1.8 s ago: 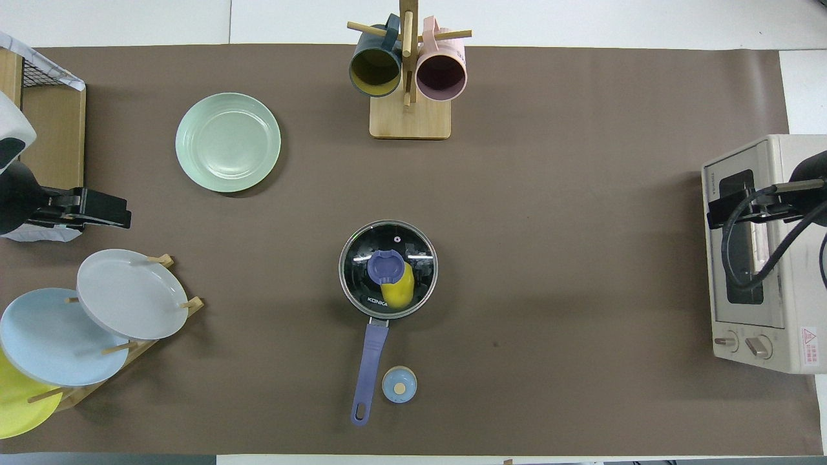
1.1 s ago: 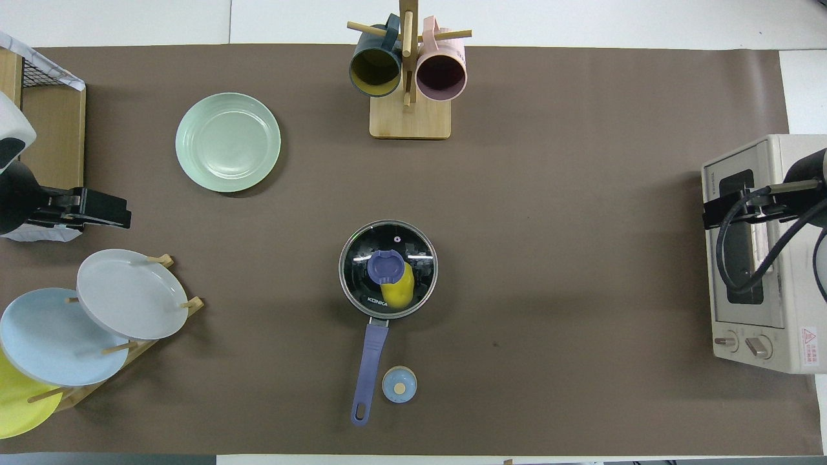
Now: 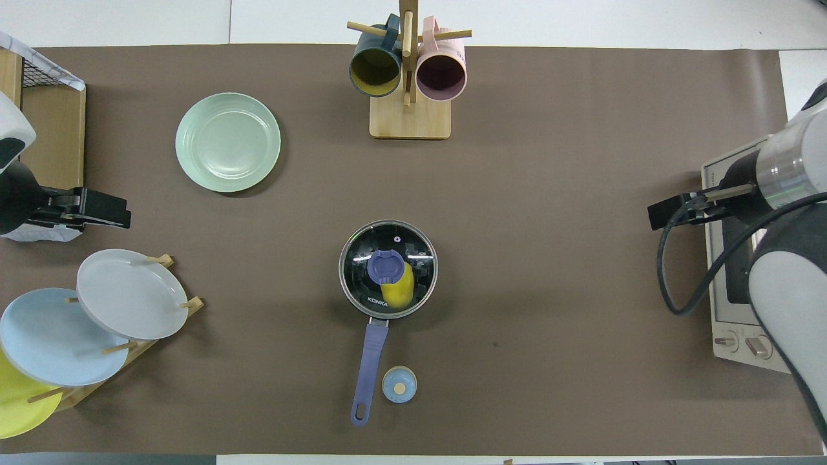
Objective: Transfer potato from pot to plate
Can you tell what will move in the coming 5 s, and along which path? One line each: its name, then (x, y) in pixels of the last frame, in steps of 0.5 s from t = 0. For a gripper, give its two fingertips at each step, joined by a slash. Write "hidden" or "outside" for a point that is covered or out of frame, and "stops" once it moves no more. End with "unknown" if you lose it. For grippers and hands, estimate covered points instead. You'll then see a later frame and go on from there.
glass lid with blue knob: (388, 269) (388, 269) (388, 269) (388, 269) hidden hidden hidden hidden hidden (435, 226) (553, 191)
robot's left gripper: (121, 218)/(49, 218) (121, 218)/(49, 218) (121, 218)/(49, 217) (120, 208)/(47, 208) (119, 207)/(47, 207) (118, 207)/(45, 207) (123, 211)/(51, 211) (128, 214)/(57, 214) (126, 214)/(55, 214) (130, 214)/(59, 214) (235, 222)/(167, 232)
robot's right gripper: (723, 209)/(655, 221) (607, 208)/(541, 215) (488, 215)/(427, 216) (416, 250)/(357, 249) (406, 251)/(349, 251) (407, 255)/(354, 255) (411, 260)/(360, 261) (405, 262)/(369, 262) (405, 260)/(369, 261) (461, 215)/(421, 220) (583, 173)/(544, 182)

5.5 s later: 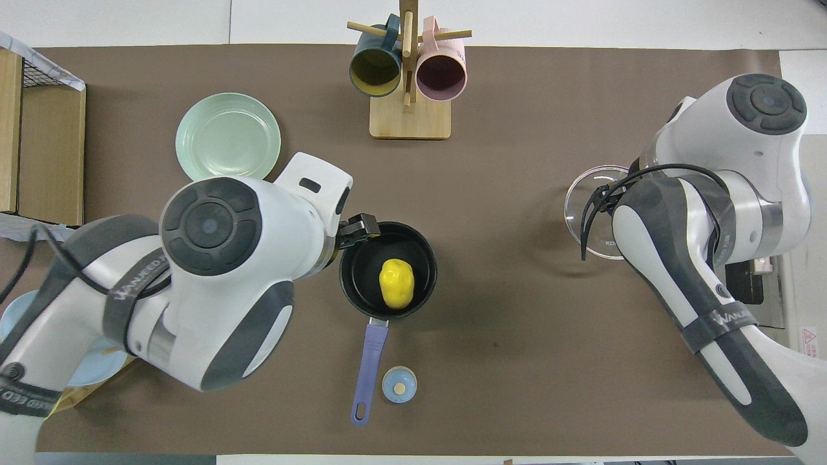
glass lid with blue knob: (611, 212) (604, 234) (606, 241) stops
yellow potato: (397, 283) (397, 283) (397, 283) (397, 283) (397, 283) (394, 287) (393, 287) (390, 284) (364, 264) (252, 188) (200, 142)
robot's left gripper: (358, 231)/(303, 251) (398, 234)/(351, 253) (408, 249)/(362, 266) (407, 261)/(362, 276) (408, 267)/(364, 282) (406, 269)/(367, 283) (400, 271)/(373, 281) (398, 266)/(370, 277) (374, 241)/(342, 255) (261, 162)/(225, 176) (210, 123)/(178, 130)
robot's right gripper: (636, 196)/(602, 205) (628, 221)/(596, 229) (630, 229)/(598, 237) (643, 222)/(597, 232) (692, 202)/(635, 214) (751, 206)/(684, 215) (764, 205)/(695, 214) (772, 208)/(702, 216) (785, 211)/(714, 217) (789, 213)/(718, 219) (794, 214)/(723, 219)

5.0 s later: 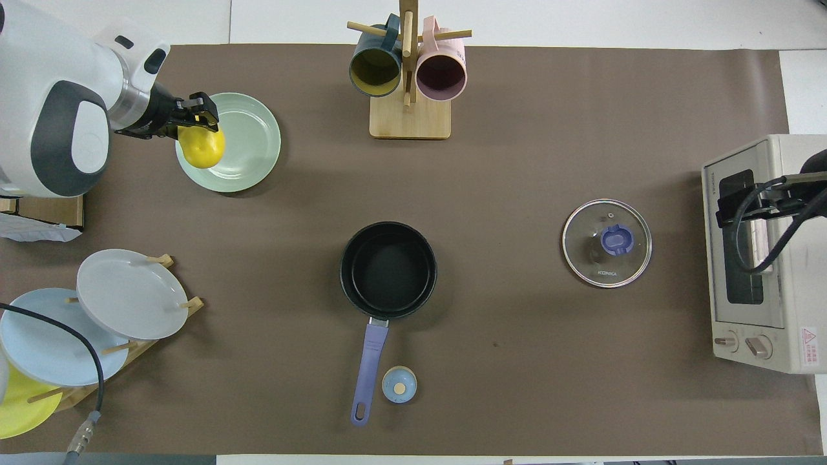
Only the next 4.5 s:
yellow potato: (200, 142) (211, 139) (218, 143) (222, 145) stops
robot's left gripper: (210, 123)/(178, 131) (219, 123)/(189, 125) (229, 131)/(200, 131) (234, 131)/(189, 132) (200, 122)/(148, 125) (102, 142)/(32, 149) (106, 193)/(31, 199) (109, 191)/(35, 197) (124, 198)/(51, 205) (130, 205)/(57, 210)

